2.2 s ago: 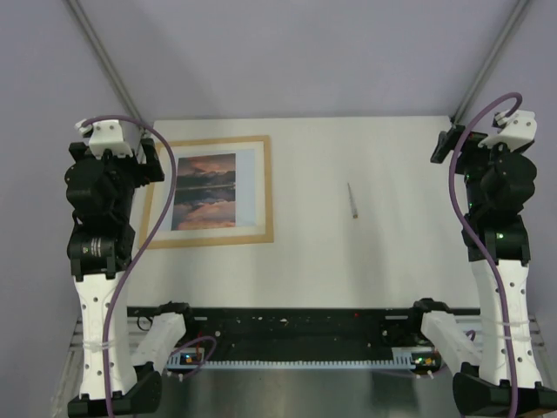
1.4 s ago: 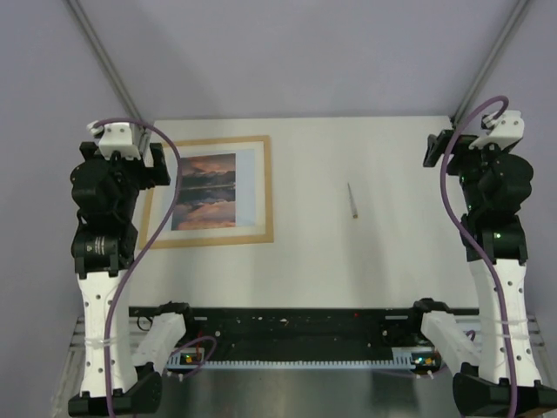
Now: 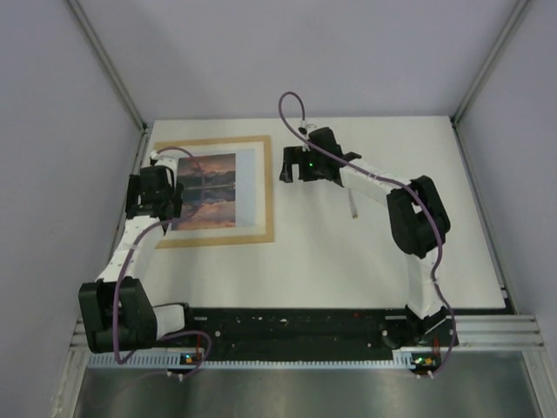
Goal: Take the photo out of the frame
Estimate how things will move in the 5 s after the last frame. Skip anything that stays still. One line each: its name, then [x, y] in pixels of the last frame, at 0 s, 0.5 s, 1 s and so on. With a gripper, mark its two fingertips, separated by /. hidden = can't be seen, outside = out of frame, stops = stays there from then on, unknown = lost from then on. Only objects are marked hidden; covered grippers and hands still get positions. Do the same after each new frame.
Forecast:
wooden picture frame with photo: [210, 191] [210, 191] [210, 191] [210, 191] [210, 191] [210, 191] [228, 192] [236, 190] stops
robot's left gripper: [135, 204]/[166, 207] [129, 211]/[159, 211] [124, 218]/[154, 216] [125, 220]/[155, 218] [128, 223]/[158, 221] [132, 223]/[162, 221] [169, 202]/[198, 211] [222, 186]/[244, 206] [256, 205]/[271, 231] [251, 217]/[264, 243] [254, 218]/[266, 244]
robot's right gripper: [281, 178]/[305, 175] [270, 187]/[292, 186] [265, 187]/[284, 187] [265, 190]/[278, 189] [264, 190]/[274, 189] [268, 189]/[269, 189] [288, 188]/[289, 188] [301, 177]/[303, 177] [302, 166]/[303, 166] [294, 185]/[304, 185] [295, 185]/[300, 184]

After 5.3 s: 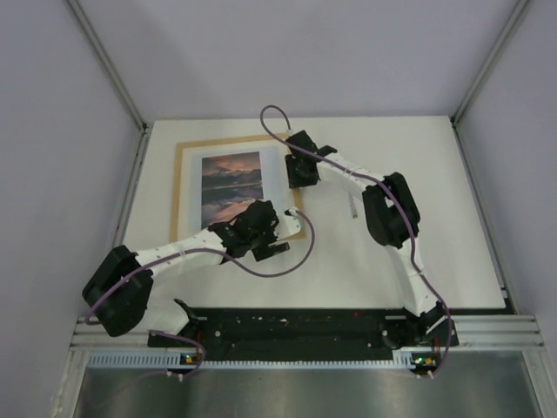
wooden picture frame with photo: [238, 188] [237, 187] [238, 187] [238, 186] [237, 184] [229, 187] [226, 184] [226, 176] [221, 161] [219, 157] [216, 152]
robot's left gripper: [257, 219]/[268, 246] [262, 224]/[271, 251] [275, 217]/[284, 243] [279, 220]/[287, 247] [276, 217]/[281, 230] [269, 225]/[270, 230] [270, 213]/[271, 218] [272, 186]/[274, 192] [259, 154]/[263, 159] [241, 125]/[247, 128] [225, 96]/[231, 97]
robot's right gripper: [292, 187]/[301, 185] [295, 186]/[295, 186] [297, 186]/[298, 186] [296, 181]/[297, 181] [296, 175]/[297, 175] [298, 161]/[298, 161] [316, 146]/[333, 148] [328, 153]/[344, 154] [337, 148]/[353, 151] [337, 158]/[352, 161] [327, 171]/[338, 176]

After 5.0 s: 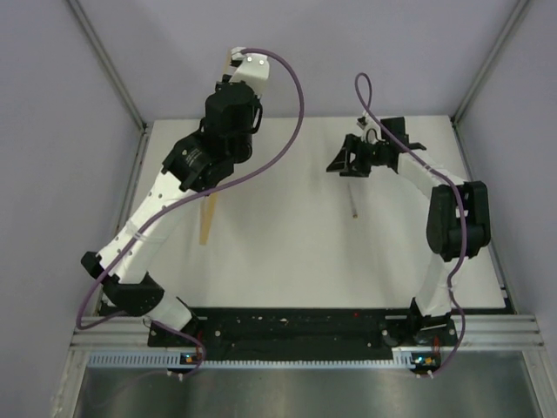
wooden picture frame with photo: [216, 152] [219, 149] [223, 147] [225, 146] [224, 146] [223, 146] [222, 146] [223, 146] [209, 151] [203, 154] [201, 155]
robot's left gripper: [228, 98]/[234, 99] [198, 80]/[205, 79] [204, 70]/[211, 68] [204, 69]/[210, 68] [206, 69]/[212, 68] [205, 69]/[212, 68] [205, 69]/[212, 68] [188, 82]/[195, 81] [160, 108]/[167, 105] [150, 122]/[157, 119] [145, 129]/[152, 125]
robot's right gripper: [328, 170]/[340, 174] [306, 174]/[311, 189] [264, 203]/[266, 226] [246, 212]/[247, 236] [234, 201]/[233, 224] [229, 190]/[226, 213] [232, 185]/[228, 207] [254, 169]/[249, 193] [257, 172]/[252, 196] [240, 182]/[236, 206] [231, 181]/[227, 204]

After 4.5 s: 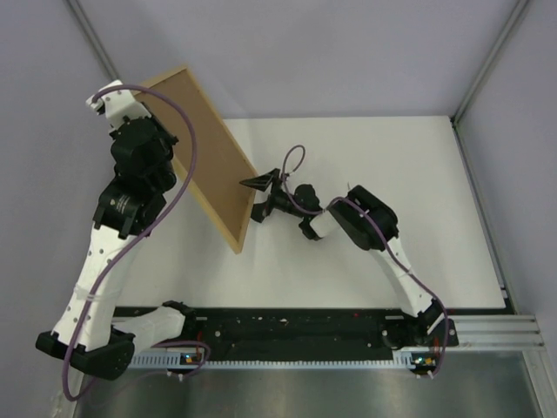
wooden picture frame with photo: [203, 154] [201, 155] [204, 154] [209, 156] [220, 162] [230, 169] [240, 172] [247, 172] [251, 168] [256, 164] [254, 174]
robot's left gripper: [150, 122]/[157, 119] [145, 129]/[152, 125] [146, 130]/[153, 126] [150, 140]/[158, 135] [158, 158]/[168, 152] [161, 183]/[172, 175] [168, 193]/[180, 184] [176, 190]/[190, 181] [176, 184]/[189, 175] [201, 185]/[221, 173] [222, 202]/[240, 193]
robot's right gripper: [240, 182]/[237, 205] [231, 181]/[227, 204] [247, 179]/[245, 202] [252, 180]/[252, 201] [265, 176]/[264, 191] [283, 169]/[281, 184] [292, 167]/[290, 180] [299, 169]/[298, 176] [300, 168]/[300, 171] [304, 160]/[304, 163] [300, 162]/[299, 165]

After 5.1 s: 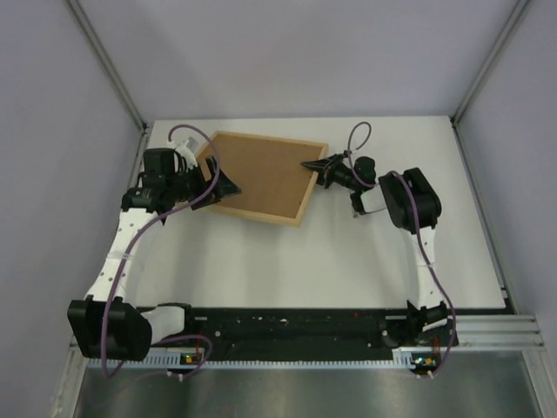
wooden picture frame with photo: [253, 177] [255, 191] [265, 199] [270, 204] stops
robot's left gripper: [220, 198]/[240, 189] [205, 180]/[227, 171] [185, 184]/[210, 173] [191, 197]/[214, 187] [194, 200]/[216, 191] [194, 200]/[216, 191] [193, 198]/[216, 190] [193, 198]/[216, 190] [197, 194]/[219, 186] [226, 162]/[244, 158] [267, 159]/[285, 155]
robot's right gripper: [301, 163]/[300, 166] [300, 166]/[301, 168] [315, 182]/[316, 184] [321, 189]/[331, 194] [329, 179]/[350, 181] [353, 183]/[372, 180] [353, 201]/[367, 199] [353, 200]/[359, 199] [356, 201]/[356, 201] [355, 186]/[355, 186] [326, 194]/[326, 193]

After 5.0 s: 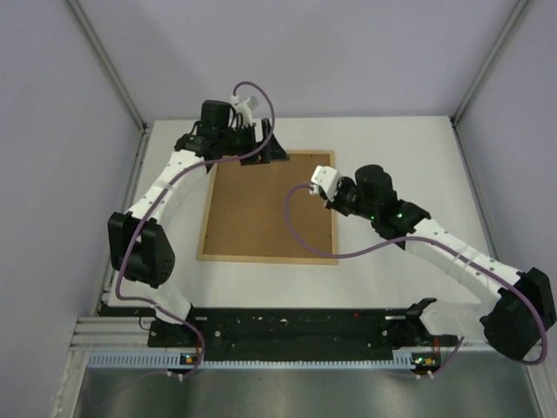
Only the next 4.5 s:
robot's left gripper: [271, 161]/[289, 157] [291, 176]/[305, 173] [296, 181]/[306, 179] [304, 182]/[305, 182] [305, 183]/[305, 183] [306, 181]/[306, 181] [305, 185]/[305, 185] [305, 185]/[305, 185] [305, 180]/[305, 180] [303, 180]/[303, 180]
robot's right gripper: [325, 192]/[325, 192] [316, 188]/[317, 188] [317, 185]/[317, 185] [317, 189]/[317, 189] [308, 206]/[323, 179] [319, 196]/[332, 171] [317, 203]/[322, 189] [316, 194]/[318, 191] [313, 200]/[318, 185] [314, 193]/[315, 190]

